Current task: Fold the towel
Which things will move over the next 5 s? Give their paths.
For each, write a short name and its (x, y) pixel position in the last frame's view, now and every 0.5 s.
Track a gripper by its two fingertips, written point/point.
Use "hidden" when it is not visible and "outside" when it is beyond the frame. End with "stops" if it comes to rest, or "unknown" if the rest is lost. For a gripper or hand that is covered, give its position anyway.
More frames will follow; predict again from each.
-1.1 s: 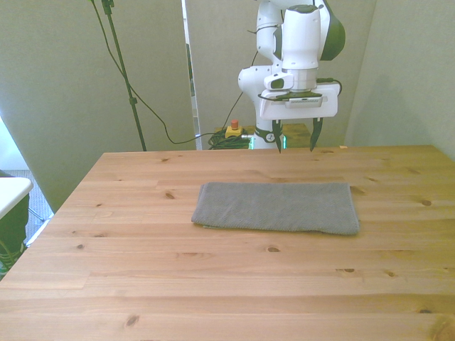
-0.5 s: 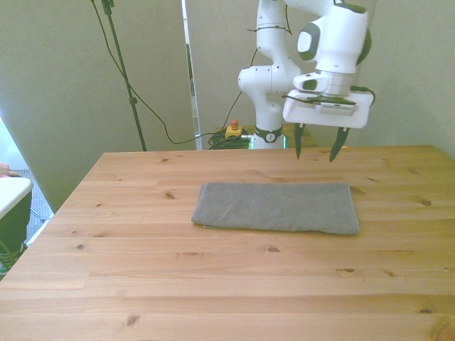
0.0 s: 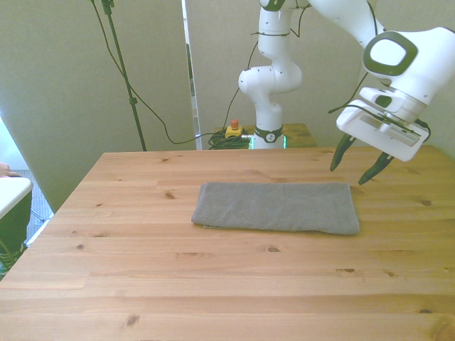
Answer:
gray towel: (276, 207) (276, 207) (276, 207) (276, 207) (276, 207) (276, 206) (279, 205) (278, 200) (262, 194) (243, 195) (238, 199)
gripper: (334, 169)/(360, 181) (350, 177)/(371, 193) (353, 184)/(373, 200) (342, 186)/(362, 203) (336, 190)/(353, 204) (338, 196)/(348, 204) (343, 195)/(344, 196) (330, 167)/(330, 167) (288, 138)/(288, 138) (237, 150)/(237, 150) (223, 166)/(223, 166)

